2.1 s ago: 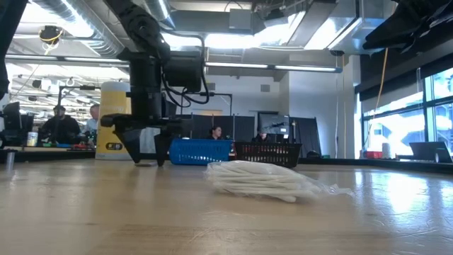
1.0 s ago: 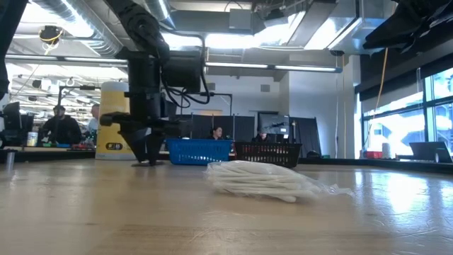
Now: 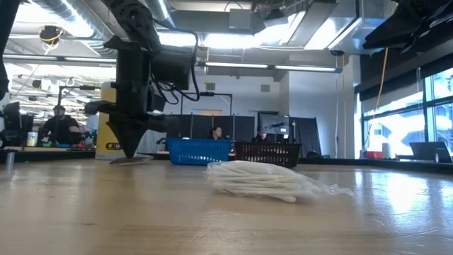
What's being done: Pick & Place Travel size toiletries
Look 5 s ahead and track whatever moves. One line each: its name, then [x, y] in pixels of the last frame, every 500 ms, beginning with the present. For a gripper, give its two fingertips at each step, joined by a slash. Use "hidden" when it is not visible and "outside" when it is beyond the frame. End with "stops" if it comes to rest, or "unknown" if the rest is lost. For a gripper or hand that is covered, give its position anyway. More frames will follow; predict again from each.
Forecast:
small flat packet: [132, 160] [134, 150] [144, 124] [182, 137] hidden hidden hidden hidden hidden hidden hidden
robot's left gripper: [130, 156]/[130, 156] [128, 152]/[128, 152] [142, 121]/[142, 121] [192, 99]/[192, 99] [192, 104]/[192, 104] [193, 103]/[195, 102] [198, 92]/[201, 90] [202, 43]/[202, 37] [154, 43]/[152, 38] [149, 40]/[147, 35] [149, 40]/[147, 35]
robot's right gripper: [366, 40]/[364, 47] [367, 39]/[363, 47] [366, 39]/[364, 47] [366, 40]/[364, 46] [366, 40]/[364, 46] [367, 39]/[363, 47] [367, 39]/[363, 47] [352, 4]/[350, 14] outside outside outside

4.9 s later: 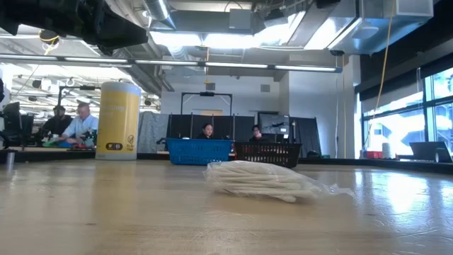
clear bag of white floss picks: [266, 181] [266, 181] [266, 181] [266, 181] [267, 181] [269, 181] [267, 175] [260, 171] [257, 163] [256, 140] [255, 117]
robot's right gripper: outside [299, 3]/[287, 3] [362, 66]/[324, 65] [324, 116]/[292, 110] [321, 156]/[281, 139] [331, 212]/[300, 185] [318, 200]/[307, 189] [314, 192]/[313, 192] [301, 149]/[301, 149] [286, 98]/[286, 98] [277, 87]/[277, 87]

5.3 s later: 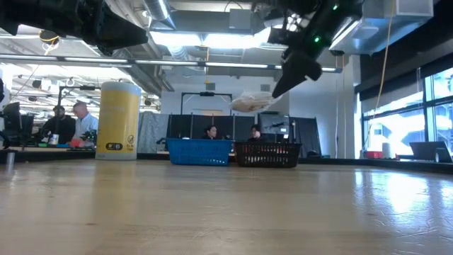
clear bag of white floss picks: [254, 103] [256, 118] [257, 133] [259, 148] [260, 157] stops
robot's right gripper: [274, 95]/[274, 95] [266, 109]/[266, 109] [269, 130]/[269, 130] [270, 138]/[271, 138] [269, 138]/[271, 136] [260, 87]/[264, 87] [255, 36]/[255, 37] [250, 18]/[250, 18] outside [271, 4]/[271, 4] [326, 13]/[326, 14]

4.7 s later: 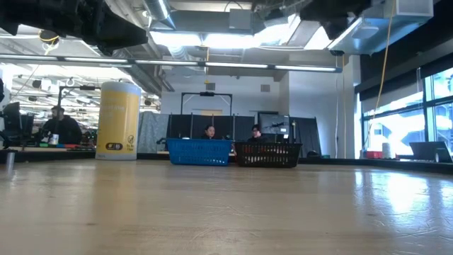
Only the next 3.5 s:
robot's right gripper: [296, 16]/[296, 16] [337, 13]/[337, 13] [347, 31]/[347, 31] [345, 34]/[343, 36] [346, 33]/[343, 36] stops

